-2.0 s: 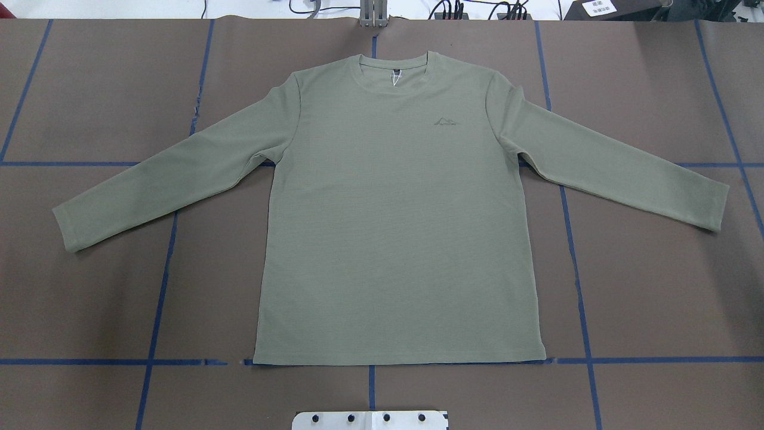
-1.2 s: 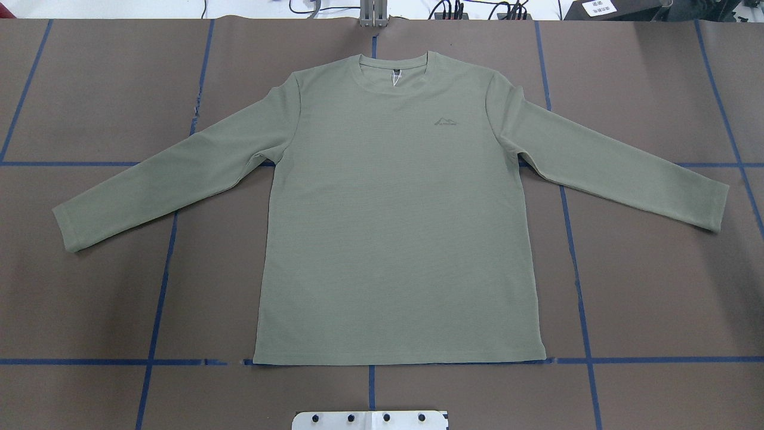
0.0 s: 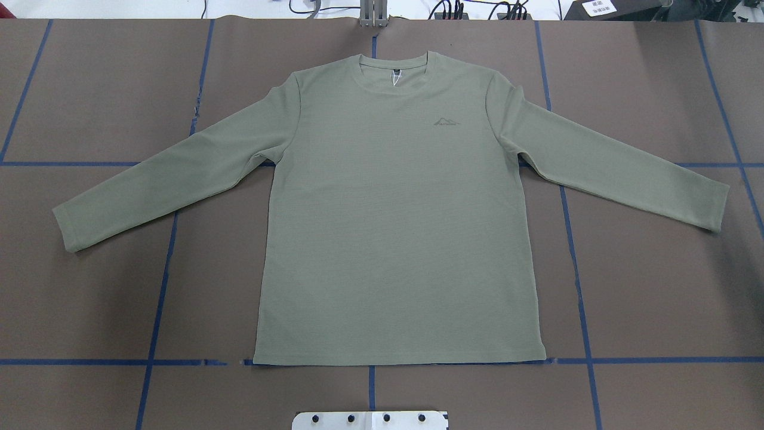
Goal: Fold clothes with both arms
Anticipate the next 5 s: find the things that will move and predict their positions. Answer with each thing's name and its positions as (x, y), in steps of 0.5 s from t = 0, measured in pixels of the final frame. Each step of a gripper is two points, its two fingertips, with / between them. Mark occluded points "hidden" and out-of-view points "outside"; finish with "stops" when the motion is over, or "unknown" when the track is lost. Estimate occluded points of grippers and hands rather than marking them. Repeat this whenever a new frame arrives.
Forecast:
robot's right gripper: outside (734, 180)/outside (721, 184)/(755, 172) (707, 191)/(742, 180) (704, 200)/(739, 190) (704, 201)/(738, 191) (705, 202)/(736, 193) (706, 202)/(730, 195) (711, 200)/(719, 198) (708, 198)/(710, 198) (687, 180)/(688, 180)

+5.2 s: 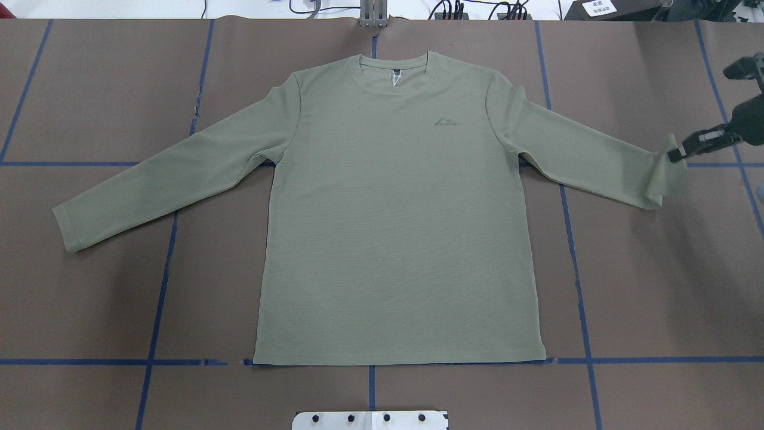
green long-sleeve shirt: (392, 208) (383, 209) (376, 210) (370, 211) stops
robot's left gripper: outside outside outside outside outside outside outside outside outside outside/(21, 152) (35, 208)/(74, 195)
robot's right gripper: (671, 160)/(672, 160) (584, 95)/(586, 95) (468, 59)/(470, 60) (364, 52)/(366, 52) (315, 82)/(317, 82) (303, 113)/(305, 113) (286, 107)/(291, 107) (262, 91)/(296, 88) (256, 98)/(302, 98) (312, 100)/(362, 104) (405, 113)/(456, 117)

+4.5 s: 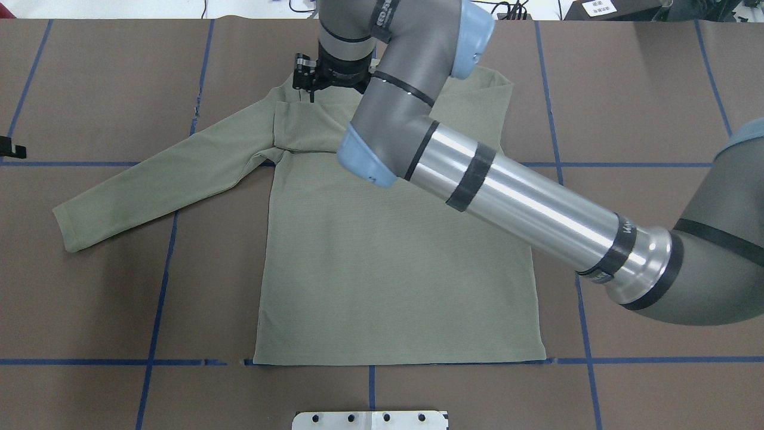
robot's left gripper: outside/(22, 153) (35, 208)/(74, 195) (40, 223)/(83, 209) (38, 228)/(81, 214) (38, 229)/(81, 216) (40, 230)/(81, 217) (43, 232)/(83, 220) (55, 229)/(78, 222) (56, 229)/(77, 223) (66, 226)/(70, 224) (73, 222)/(74, 222)
robot's right gripper: (313, 99)/(363, 104) (407, 113)/(458, 117) (504, 128)/(557, 125) (536, 134)/(588, 130) (537, 134)/(589, 129) (537, 133)/(589, 129) (538, 133)/(590, 129) (538, 132)/(591, 127) (540, 130)/(593, 126) (542, 129)/(595, 125) (547, 127)/(599, 125)

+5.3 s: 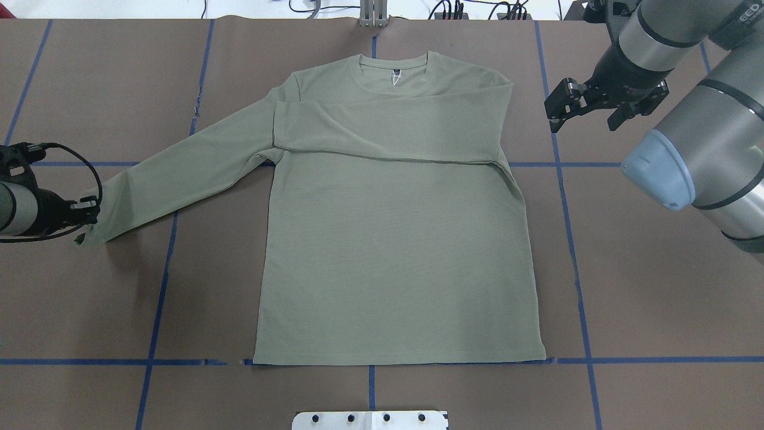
green long-sleeve shirt: (374, 211) (385, 212) (392, 214) (396, 215) stops
robot's left gripper: (95, 217)/(96, 217) (177, 179)/(178, 178) (278, 134)/(278, 133) (361, 67)/(362, 66) (420, 35)/(421, 34) (464, 79)/(464, 78) (490, 128)/(491, 127) (505, 158)/(524, 139) (456, 169)/(496, 140) (353, 196)/(398, 177) (266, 217)/(315, 206)
robot's right gripper: (554, 129)/(607, 127) (580, 141)/(634, 140) (649, 164)/(703, 158) (703, 176)/(756, 170) (709, 177)/(762, 171) (709, 177)/(763, 172) (708, 177)/(762, 172) (702, 175)/(754, 170) (688, 173)/(738, 168) (627, 189)/(674, 188) (558, 247)/(604, 251)

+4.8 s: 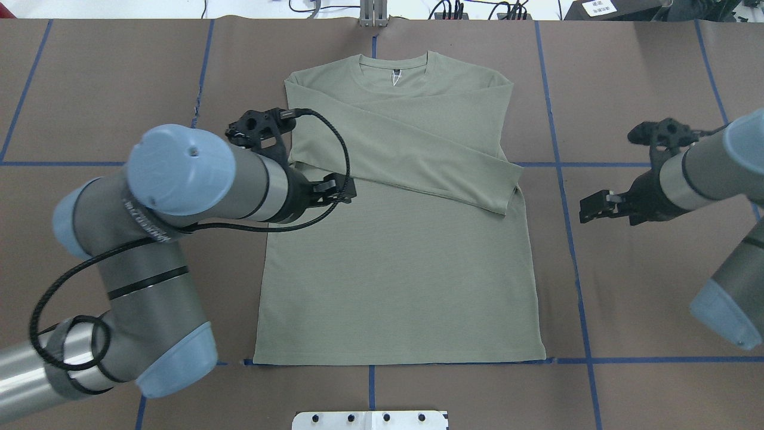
robot's left gripper: (300, 209)/(348, 196) (247, 223)/(296, 213) (243, 224)/(293, 214) (244, 225)/(293, 214) (244, 224)/(293, 214) (244, 224)/(293, 213) (243, 224)/(293, 213) (243, 224)/(293, 213) (243, 268)/(291, 257) (254, 339)/(301, 326) (248, 345)/(292, 333)
robot's right gripper: (584, 217)/(630, 219) (529, 289)/(574, 293) (509, 340)/(555, 343) (512, 350)/(558, 352) (516, 352)/(560, 353) (521, 354)/(554, 355) (526, 355)/(545, 356) (530, 355)/(536, 355) (528, 349)/(531, 349) (526, 340)/(528, 340) (525, 337)/(528, 338)

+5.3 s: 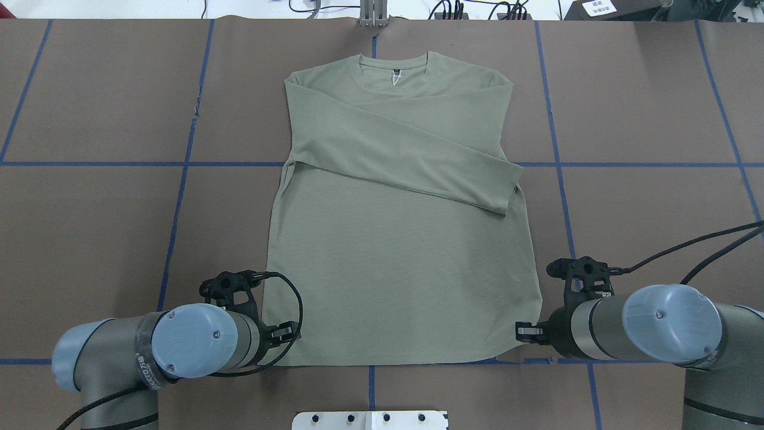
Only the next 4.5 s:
green long-sleeve shirt: (399, 215) (399, 215) (399, 215) (399, 215) (398, 215) (397, 227) (395, 257) (393, 272) (395, 239) (393, 215)
robot's left gripper: (246, 346)/(288, 335) (247, 352)/(286, 342) (251, 360)/(284, 351) (259, 359)/(277, 355) (269, 357)/(272, 357) (262, 368)/(265, 367) (249, 411)/(252, 410) outside (238, 334)/(242, 333) (244, 249)/(248, 248)
robot's right gripper: (525, 336)/(528, 336) (527, 335)/(529, 335) (527, 333)/(530, 333) (528, 331)/(531, 331) (530, 327)/(533, 328) (545, 341)/(548, 341) (558, 390)/(561, 390) (558, 399)/(561, 400) (550, 327)/(552, 328) (538, 247)/(540, 248)

